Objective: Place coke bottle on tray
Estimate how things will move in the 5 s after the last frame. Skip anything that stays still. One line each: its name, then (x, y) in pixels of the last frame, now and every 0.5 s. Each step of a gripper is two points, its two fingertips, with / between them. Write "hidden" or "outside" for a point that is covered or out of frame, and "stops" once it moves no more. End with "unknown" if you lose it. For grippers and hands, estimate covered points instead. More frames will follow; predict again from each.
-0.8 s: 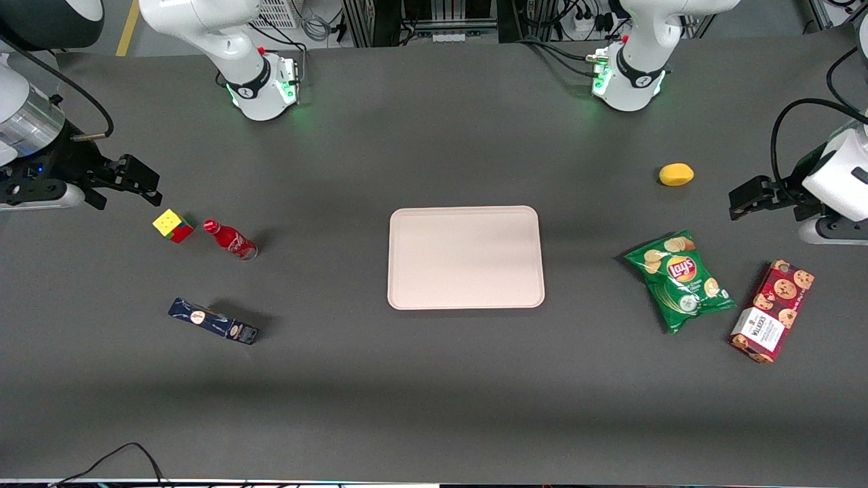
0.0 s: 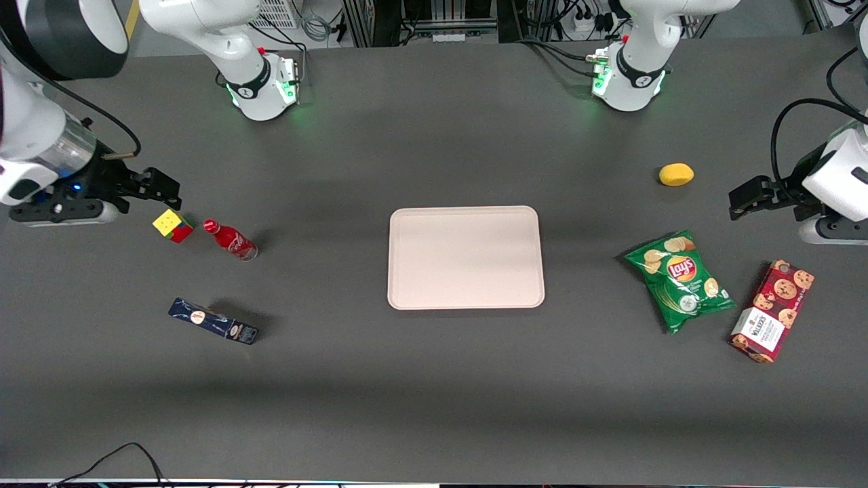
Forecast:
red coke bottle: (232, 241) (232, 241) (232, 241) (232, 241) (232, 241) (232, 241) (230, 240) (223, 236) (216, 231) (250, 224) (329, 214)
gripper: (133, 209)/(180, 206) (171, 221)/(213, 218) (183, 225)/(222, 220) (192, 224)/(230, 219) (194, 227)/(231, 221) (201, 229)/(229, 224) (206, 229)/(225, 226) (208, 231)/(221, 229) (182, 222)/(196, 219) (220, 204)/(235, 201) (311, 192)/(327, 191)

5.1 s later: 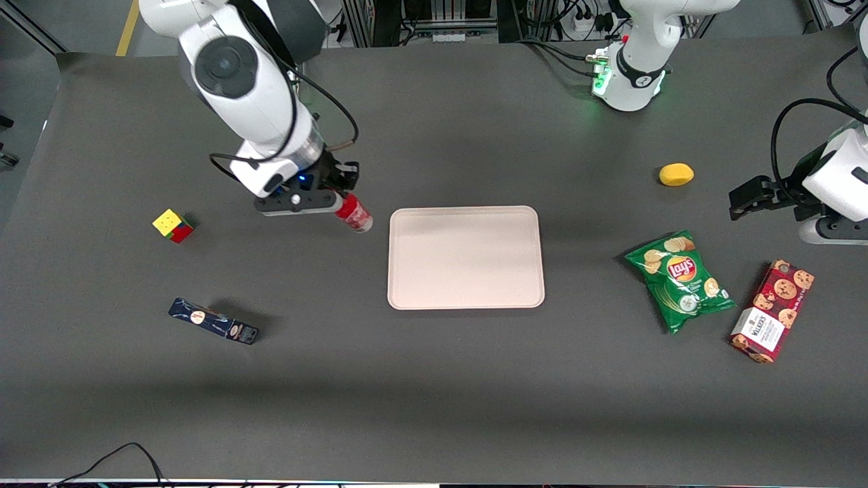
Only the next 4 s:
red coke bottle: (351, 211) (384, 230) (404, 246) stops
gripper: (330, 194)/(345, 193) (376, 217)/(390, 217) (388, 232)/(402, 233) (394, 240)/(407, 241) (386, 240)/(420, 242) (358, 237)/(401, 242) (257, 237)/(303, 242) (161, 221)/(204, 221) (150, 209)/(193, 209)

